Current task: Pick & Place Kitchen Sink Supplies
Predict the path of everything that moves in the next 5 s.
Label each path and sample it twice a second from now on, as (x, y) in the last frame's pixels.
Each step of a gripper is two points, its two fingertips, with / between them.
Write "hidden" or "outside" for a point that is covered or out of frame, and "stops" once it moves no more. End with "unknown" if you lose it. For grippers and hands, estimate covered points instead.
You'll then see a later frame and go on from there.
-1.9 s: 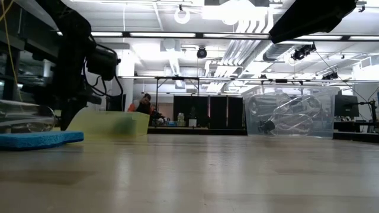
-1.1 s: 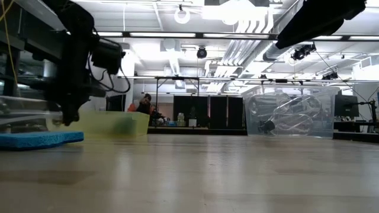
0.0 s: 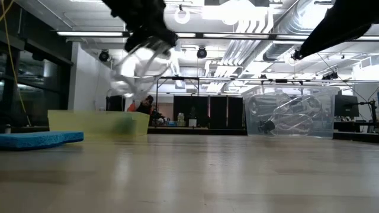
clear soap dispenser bottle with black pump: (141, 69) (176, 58) (206, 48) (210, 39) (212, 37) (210, 36) (207, 34) (210, 33) (213, 28) stops
robot's left gripper: (169, 56)/(173, 49) (198, 43)/(202, 37) (221, 15)/(220, 6) (222, 6)/outside (222, 3)/outside (222, 3)/outside outside outside outside stops
robot's right gripper: (302, 51)/(300, 55) (330, 29)/(327, 37) (289, 17)/(292, 22) (254, 13)/(258, 22) (235, 18)/(239, 27) (221, 21)/(222, 32) (220, 20)/(217, 32) (219, 17)/(217, 32) (206, 26)/(206, 40) (203, 21)/(204, 35) (203, 25)/(205, 36)

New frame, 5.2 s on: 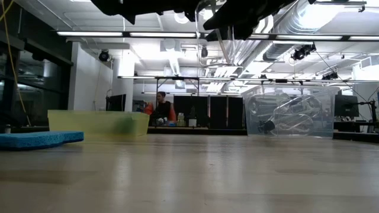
clear soap dispenser bottle with black pump: (215, 28) (226, 30) (236, 31) (258, 44) (280, 56) (290, 70) (291, 80) (292, 82) stops
robot's left gripper: outside (221, 0)/outside (202, 14)/outside (197, 23)/(194, 9) (197, 24)/(194, 8) stops
robot's right gripper: (204, 27)/(206, 38) (206, 31)/(208, 41) (227, 44)/(230, 47) (265, 64)/(269, 56) (283, 73)/(283, 60) (295, 81)/(288, 69) (298, 92)/(289, 80) (301, 92)/(291, 81) (305, 92)/(292, 78) stops

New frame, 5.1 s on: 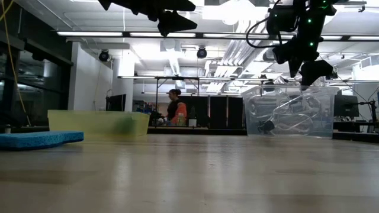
clear soap dispenser bottle with black pump: (294, 82) (291, 82) (289, 79) (288, 79) (288, 79) (288, 79) (285, 84) (283, 89) stops
robot's left gripper: (196, 27)/(195, 10) (196, 27)/(195, 10) (195, 29)/(194, 13) (196, 29)/(195, 13) (196, 29)/(195, 12) (196, 29)/(195, 12) (196, 29)/(195, 13) (194, 32)/(195, 17) (194, 32)/(195, 18) (185, 46)/(185, 32) (141, 71)/(139, 59)
robot's right gripper: (304, 89)/(294, 77) (301, 87)/(291, 76) (297, 79)/(289, 70) (294, 83)/(287, 74) (297, 83)/(290, 73) (297, 83)/(289, 73) (297, 85)/(288, 74) (298, 82)/(288, 69) (292, 73)/(284, 60) (272, 31)/(271, 29) (269, 24)/(263, 30)

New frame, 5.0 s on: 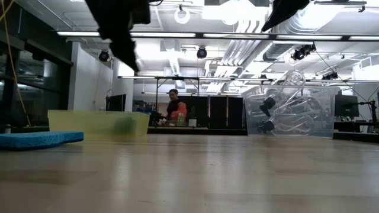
clear soap dispenser bottle with black pump: (284, 91) (284, 91) (284, 91) (278, 93) (272, 95) (268, 96) stops
blue sponge: (38, 140) (38, 140) (38, 140) (37, 140) (35, 139) (39, 133) (64, 119) (94, 98) (133, 65) (159, 43) (141, 66)
robot's left gripper: (141, 71)/(139, 59) (103, 75)/(92, 65) (74, 115)/(58, 114) (72, 130)/(56, 131) (63, 140)/(47, 142) (56, 142)/(50, 142) (61, 139)/(61, 139) (118, 102)/(118, 102) (152, 51)/(152, 51) (152, 41)/(152, 41) (131, 65)/(131, 65)
robot's right gripper: (269, 24)/(263, 30) (268, 31)/(256, 43) (279, 16)/(260, 37) outside/(267, 24) outside/(267, 24) outside/(267, 21) outside/(264, 16) (267, 10)/(252, 34) (213, 7)/(221, 32) (192, 11)/(207, 33) (195, 14)/(209, 35)

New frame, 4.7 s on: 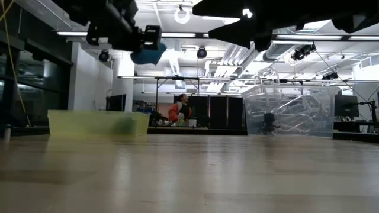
blue sponge: (148, 52) (136, 76) (122, 96) (119, 102) (120, 105) (124, 108) (126, 112) (126, 117) stops
robot's left gripper: (139, 49)/(139, 49) (126, 77)/(126, 77) (110, 99)/(110, 99) (107, 107)/(108, 106) (106, 108)/(107, 107) (108, 106)/(109, 106) (109, 107)/(117, 104) (116, 95)/(126, 92) (137, 89)/(146, 86) (134, 96)/(143, 94) (114, 89)/(122, 87)
robot's right gripper: (194, 12)/(209, 34) (195, 15)/(209, 36) (195, 15)/(209, 36) (196, 10)/(210, 33) (196, 9)/(209, 33) (196, 7)/(207, 33) (195, 3)/(206, 32) (199, 10)/(211, 34) (199, 10)/(211, 34) (199, 14)/(211, 36) (200, 20)/(212, 41)

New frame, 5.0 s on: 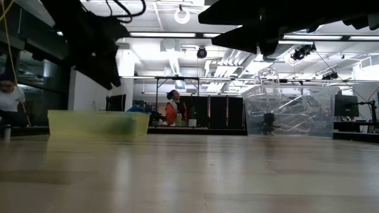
robot's left gripper: (114, 89)/(122, 87) (69, 88)/(59, 86) (15, 97)/outside outside outside outside outside outside outside (0, 110)/outside outside

